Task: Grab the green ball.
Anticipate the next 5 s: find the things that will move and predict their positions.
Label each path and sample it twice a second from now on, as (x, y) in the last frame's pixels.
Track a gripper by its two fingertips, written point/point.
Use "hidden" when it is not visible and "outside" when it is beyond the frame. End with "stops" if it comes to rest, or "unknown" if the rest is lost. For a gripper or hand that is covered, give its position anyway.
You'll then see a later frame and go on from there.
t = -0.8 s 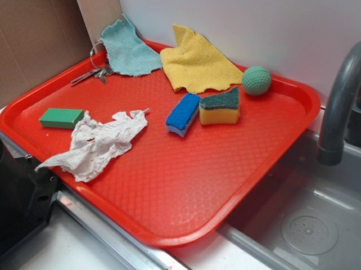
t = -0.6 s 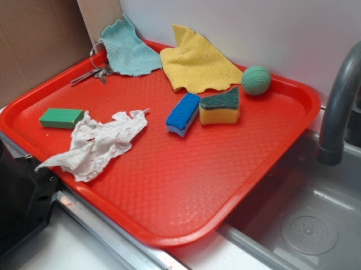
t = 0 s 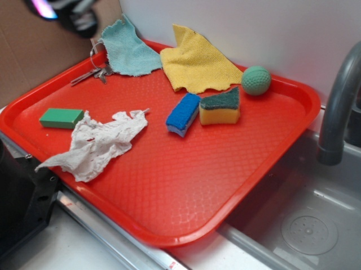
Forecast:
green dimpled ball: (256, 80) (256, 80) (256, 80) (256, 80) (256, 80) (256, 80) (256, 80) (256, 80) (257, 86) (186, 73) (114, 60)
blue sponge: (183, 115) (183, 115) (183, 115) (183, 115) (183, 115) (183, 115) (183, 115) (183, 115) (183, 115) (175, 117) (166, 120)
yellow and green sponge: (220, 107) (220, 107) (220, 107) (220, 107) (220, 107) (220, 107) (220, 107) (220, 107) (220, 107) (208, 113) (197, 119)
robot's right gripper: (60, 20)/(88, 32) (130, 24)/(169, 29) (145, 31)/(183, 38) (167, 64)/(203, 76) (171, 70)/(207, 83) (172, 70)/(209, 83) (199, 58)/(236, 72) (234, 64)/(268, 82) (246, 82)/(270, 95) (184, 67)/(200, 77) (87, 69)/(102, 71)

